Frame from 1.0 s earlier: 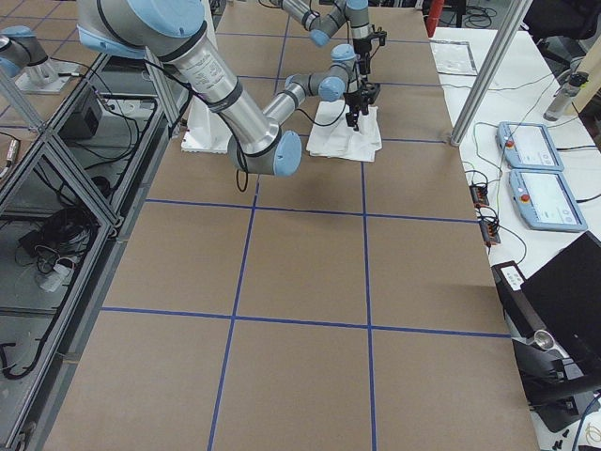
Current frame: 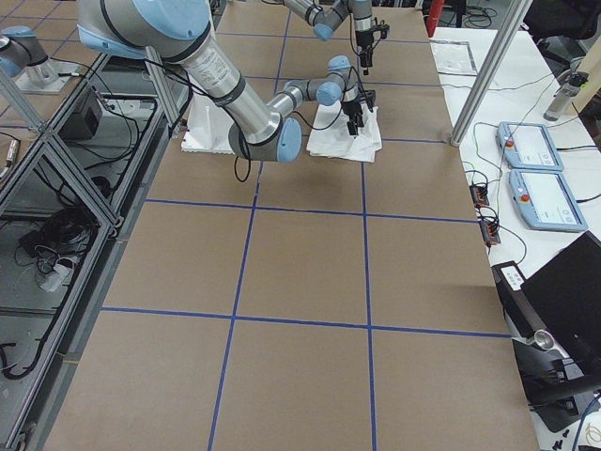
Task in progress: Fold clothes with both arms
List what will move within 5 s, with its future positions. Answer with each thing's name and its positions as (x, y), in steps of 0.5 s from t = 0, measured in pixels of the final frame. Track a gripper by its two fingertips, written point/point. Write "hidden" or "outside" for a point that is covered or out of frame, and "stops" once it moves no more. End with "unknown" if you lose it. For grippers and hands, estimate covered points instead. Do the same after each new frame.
robot's left gripper: (370, 68)/(366, 76) (369, 67)/(366, 74) (366, 71)/(365, 78) (360, 90)/(360, 99) (358, 104)/(360, 114) (369, 103)/(373, 114) (381, 95)/(388, 106) (382, 80)/(385, 91) (381, 43)/(378, 55) (378, 14)/(370, 26) outside/(355, 1)
robot's right gripper: (363, 129)/(359, 141) (389, 138)/(386, 149) (397, 136)/(395, 149) (397, 136)/(397, 151) (395, 138)/(396, 153) (394, 138)/(395, 153) (392, 141)/(393, 156) (384, 141)/(385, 157) (380, 154)/(387, 172) (364, 199)/(377, 222) (334, 245)/(344, 274)

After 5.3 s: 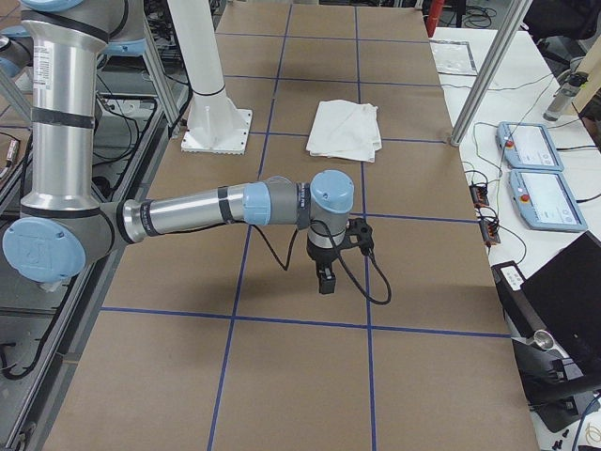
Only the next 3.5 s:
robot's right gripper: (315, 261)/(322, 291) (300, 274)/(304, 306) stops

